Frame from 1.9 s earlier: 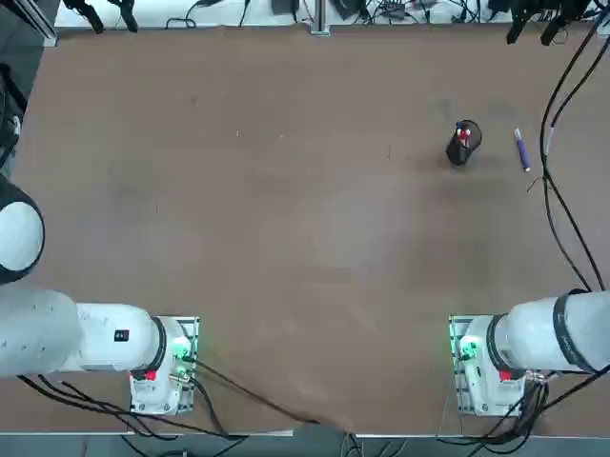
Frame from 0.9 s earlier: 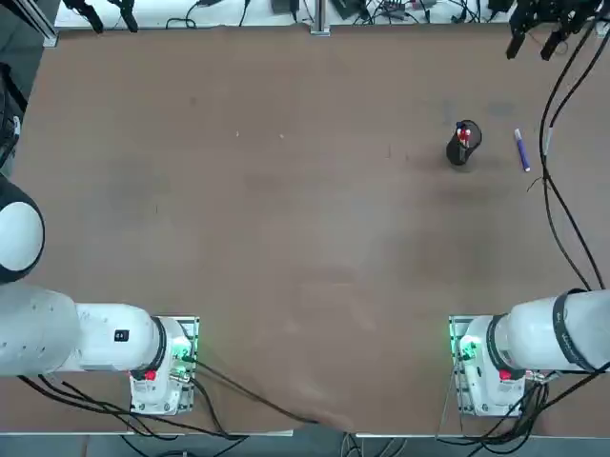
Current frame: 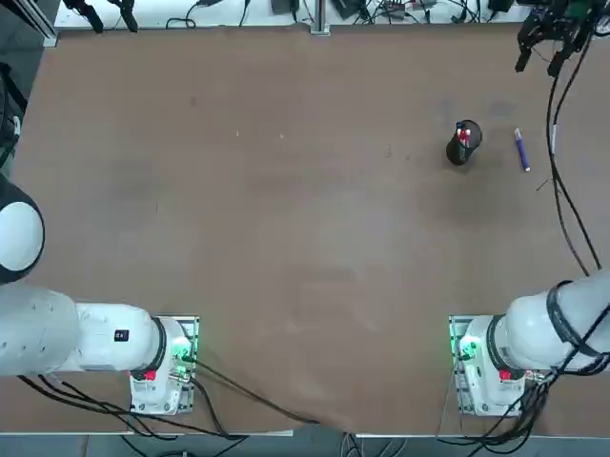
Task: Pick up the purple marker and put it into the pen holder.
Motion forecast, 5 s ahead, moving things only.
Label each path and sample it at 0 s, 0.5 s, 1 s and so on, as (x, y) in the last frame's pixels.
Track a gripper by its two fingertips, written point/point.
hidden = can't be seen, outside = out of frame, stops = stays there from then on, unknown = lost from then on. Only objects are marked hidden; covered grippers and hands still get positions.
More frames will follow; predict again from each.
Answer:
purple marker: (522, 149) (522, 149) (522, 149) (522, 149) (522, 149) (522, 149) (522, 149) (522, 149) (522, 150) (520, 151) (524, 133)
right gripper: (518, 70)/(552, 75) (523, 89)/(550, 91) (515, 120)/(539, 121) (508, 137)/(531, 139) (507, 136)/(530, 138) (508, 136)/(531, 137) (510, 137)/(526, 139) (512, 138)/(523, 139) (513, 139)/(522, 139) (513, 139)/(521, 140) (518, 120)/(526, 121)

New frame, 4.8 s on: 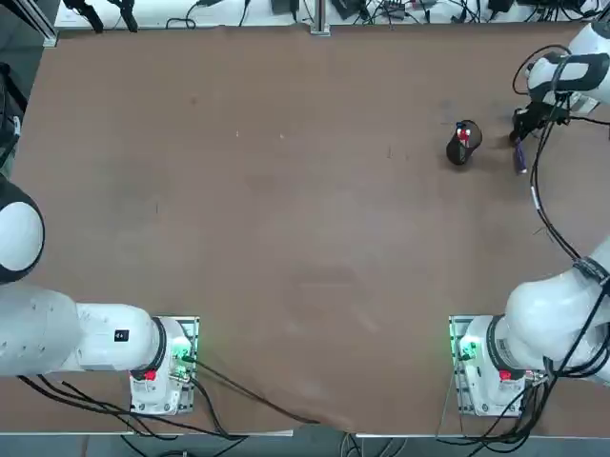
purple marker: (519, 151) (529, 114) (532, 85) (517, 82) (511, 84) (501, 89) hidden hidden hidden (465, 134) (465, 135)
right gripper: (513, 140)/(520, 141) (523, 100)/(532, 101) (527, 68)/(538, 70) (517, 65)/(528, 66) (513, 69)/(523, 72) (498, 80)/(508, 83) (477, 99)/(487, 102) (467, 110)/(477, 113) (461, 115)/(475, 118) (457, 117)/(477, 121) (466, 104)/(489, 109)

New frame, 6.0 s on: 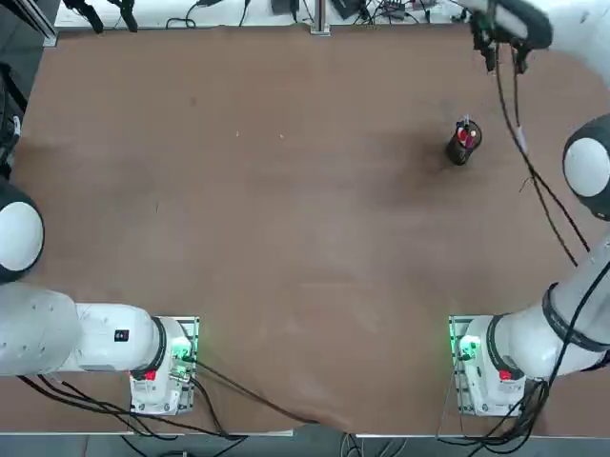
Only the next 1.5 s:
right gripper: (491, 70)/(521, 73) (493, 63)/(526, 67) (499, 41)/(532, 45) (501, 27)/(534, 30)

